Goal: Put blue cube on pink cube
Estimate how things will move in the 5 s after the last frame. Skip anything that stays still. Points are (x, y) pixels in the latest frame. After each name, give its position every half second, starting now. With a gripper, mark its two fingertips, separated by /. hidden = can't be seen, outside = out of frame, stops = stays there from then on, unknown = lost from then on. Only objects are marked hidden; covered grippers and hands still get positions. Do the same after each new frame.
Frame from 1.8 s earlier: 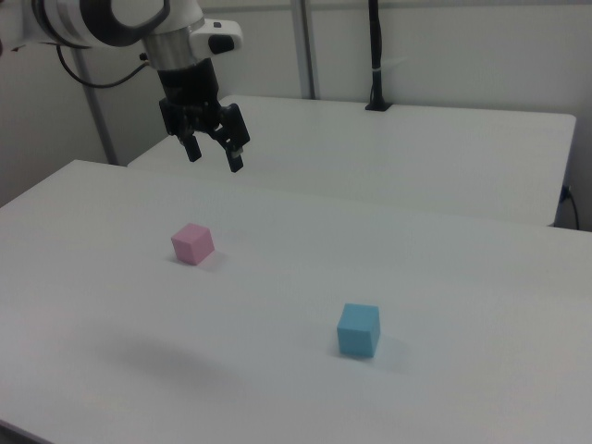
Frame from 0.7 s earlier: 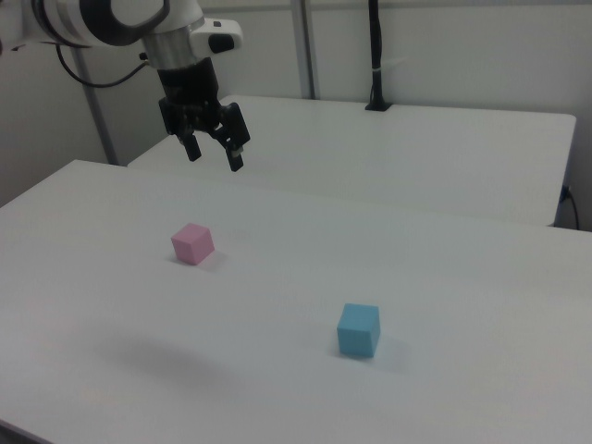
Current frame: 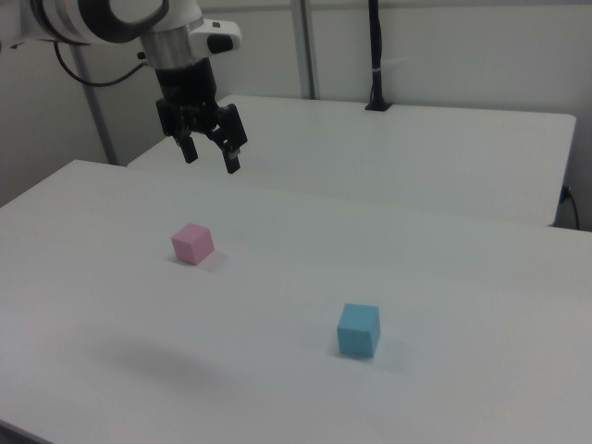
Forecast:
gripper: (235, 171)/(196, 162) (231, 175)/(192, 166) (233, 175)/(193, 167) (233, 175)/(193, 166) (264, 170)/(219, 164) (320, 223)/(266, 211) (359, 267)/(310, 255) (374, 292)/(326, 281) (383, 311)/(336, 301) (386, 327)/(340, 316) (380, 330)/(335, 320)

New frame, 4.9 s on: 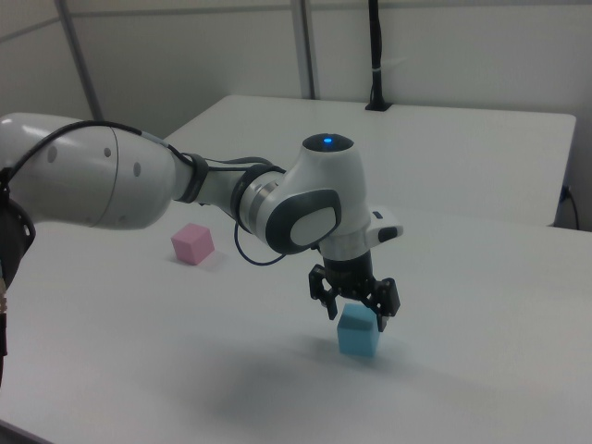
blue cube: (359, 330) (328, 299) (297, 268) (265, 240) (232, 218) (198, 197) (190, 207) (189, 221) (188, 220) (185, 220) (180, 222)
gripper: (382, 328)/(337, 318) (374, 335)/(340, 327) (345, 298)/(314, 291) (265, 234)/(239, 226) (222, 203)/(200, 195) (205, 192)/(185, 186) (197, 216)/(178, 211) (200, 221)/(182, 217) (201, 220)/(183, 216) (192, 223)/(175, 219) (191, 224)/(169, 218)

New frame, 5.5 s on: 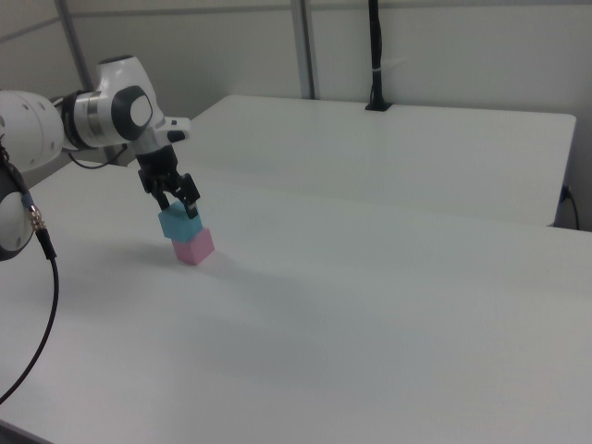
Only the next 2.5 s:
gripper: (194, 218)/(169, 211) (197, 173)/(174, 162) (198, 149)/(170, 137) (223, 161)/(184, 153) stops

